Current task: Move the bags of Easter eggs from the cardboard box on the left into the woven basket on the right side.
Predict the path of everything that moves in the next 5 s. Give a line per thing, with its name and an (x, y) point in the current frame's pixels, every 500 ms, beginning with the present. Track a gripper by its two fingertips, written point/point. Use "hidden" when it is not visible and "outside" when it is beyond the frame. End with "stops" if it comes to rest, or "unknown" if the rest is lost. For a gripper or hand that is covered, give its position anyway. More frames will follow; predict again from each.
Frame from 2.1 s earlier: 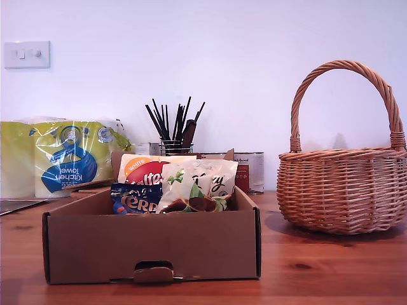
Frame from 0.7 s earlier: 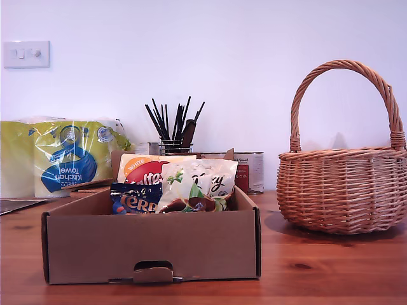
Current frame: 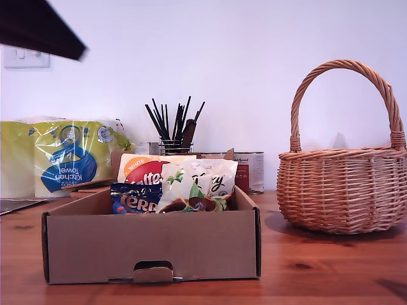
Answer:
white and green Galaxy bag: (186, 198) (186, 198) (191, 190) (195, 181) (209, 163) (262, 110) (308, 73) (328, 98) (334, 122) (336, 127) (336, 125)
black robot gripper: (80, 60)/(86, 49) (151, 147)/(177, 145) (170, 151)/(185, 148) (190, 155)/(193, 152) (214, 148)/(210, 144) (263, 96)/(259, 92) (306, 61)/(303, 57) (326, 90)/(324, 86) (333, 113)/(332, 108) (336, 118)/(334, 113) (336, 114)/(336, 109)

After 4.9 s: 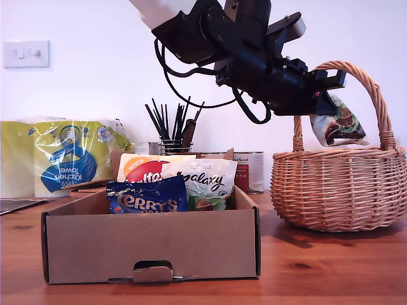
white and green Galaxy bag: (337, 122) (331, 139) hidden hidden hidden hidden hidden hidden hidden hidden hidden
blue Terry's chocolate orange bag: (148, 218) (148, 218) (148, 218) (148, 218) (148, 218) (148, 218) (148, 218) (148, 216) (151, 208) (158, 198) (162, 189)
black robot gripper: (336, 114)/(335, 109) (333, 115)/(343, 111) (328, 128)/(331, 124) (298, 85)/(303, 81) (235, 114)/(240, 109) (148, 106)/(152, 102) (135, 158)/(140, 153) (137, 202)/(136, 199) (143, 188)/(125, 195) (159, 183)/(129, 189) (176, 194)/(141, 185)

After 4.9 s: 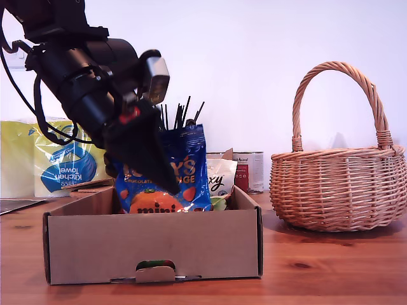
blue Terry's chocolate orange bag: (162, 189) (162, 189) (202, 66) (274, 76) (333, 97) (334, 140) (331, 159) stops
black robot gripper: (177, 193)/(139, 184) (169, 200)/(149, 189) (203, 65)/(196, 62) (272, 78)/(268, 74) (331, 100)/(327, 95) (343, 151)/(338, 151) (364, 118)/(337, 126) (312, 115)/(317, 111) (286, 102)/(291, 98) (202, 94)/(208, 89) (194, 101)/(199, 97)

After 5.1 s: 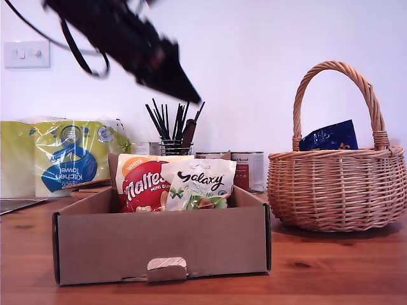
white and green Galaxy bag: (198, 194) (198, 194) (198, 194) (194, 200) (189, 203) (221, 88) (264, 94) (309, 130) (336, 155) (341, 156) (341, 155)
black robot gripper: (197, 104)/(202, 100) (200, 168)/(202, 163) (194, 196)/(191, 188) (201, 217)/(194, 207) (196, 217)/(194, 212) (226, 91)/(220, 90) (267, 96)/(262, 94) (311, 134)/(307, 130) (341, 157)/(337, 154) (353, 144)/(340, 144) (333, 133)/(321, 134)

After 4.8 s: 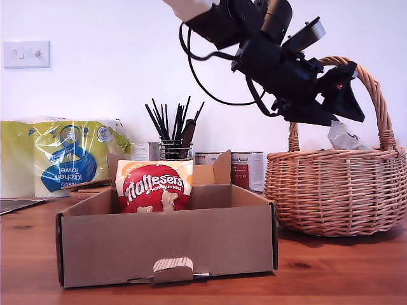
white and green Galaxy bag: (347, 150) (332, 161) stops
red and cream Maltesers bag: (155, 193) (155, 193) (156, 192) (157, 192) (158, 192) (158, 192) (158, 192) (158, 192) (161, 190) (164, 189) (166, 186)
black robot gripper: (363, 121)/(339, 124) (289, 152)/(294, 149) (277, 133)/(282, 130) (265, 114)/(270, 111) (238, 99)/(243, 95) (199, 87)/(204, 82) (161, 74)/(166, 69) (164, 125)/(168, 121) (172, 147)/(169, 141) (181, 168)/(170, 161) (186, 186)/(170, 177)

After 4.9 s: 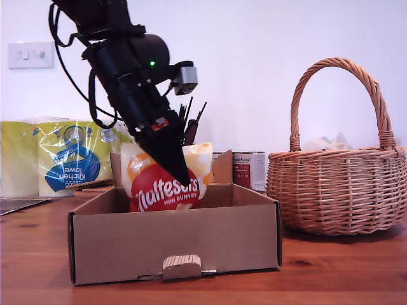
red and cream Maltesers bag: (167, 187) (165, 180) (163, 173) (249, 75) (294, 98) (320, 122) (326, 129) (326, 143) (328, 150) stops
black robot gripper: (188, 186)/(170, 177) (180, 189)/(168, 180) (172, 192)/(165, 184) (262, 88)/(258, 83) (305, 111)/(305, 105) (329, 135)/(328, 128) (333, 141)/(329, 132) (323, 132)/(324, 125) (293, 98)/(300, 95) (228, 79)/(235, 75) (151, 69)/(157, 64)

